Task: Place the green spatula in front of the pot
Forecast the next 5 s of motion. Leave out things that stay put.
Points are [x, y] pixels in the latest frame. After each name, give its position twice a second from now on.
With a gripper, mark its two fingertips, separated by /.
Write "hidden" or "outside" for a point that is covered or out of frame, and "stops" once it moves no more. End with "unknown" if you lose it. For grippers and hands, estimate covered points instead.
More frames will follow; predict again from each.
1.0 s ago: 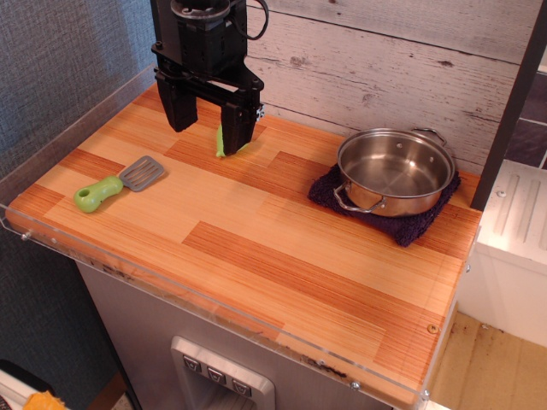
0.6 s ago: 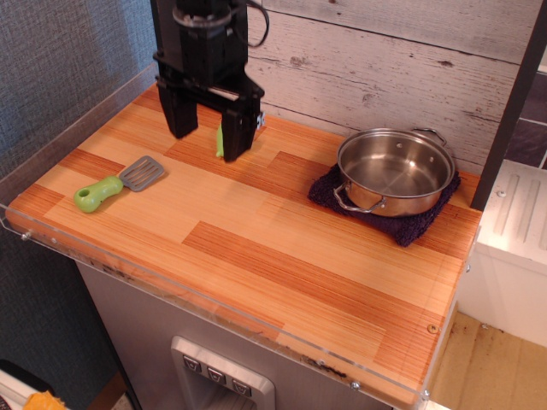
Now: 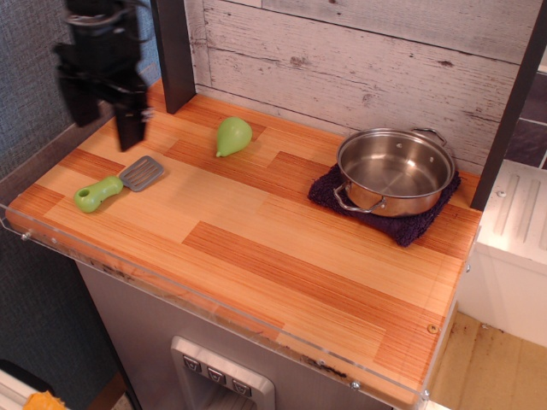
green-handled spatula with grey blade: [120, 184] [120, 184] [120, 184] [120, 186] [130, 179] [163, 162] [236, 197] [308, 263] [352, 266] [353, 276] [353, 278]
black robot gripper: [85, 124]/[129, 149] [75, 161]/[115, 186] [78, 185]/[116, 207] [86, 204]/[116, 222] [97, 202]/[123, 217] [130, 187]/[158, 202] [201, 226]/[232, 246] [273, 294]/[305, 321] [319, 296]/[349, 322] [310, 289]/[359, 331] [246, 222]/[300, 258]

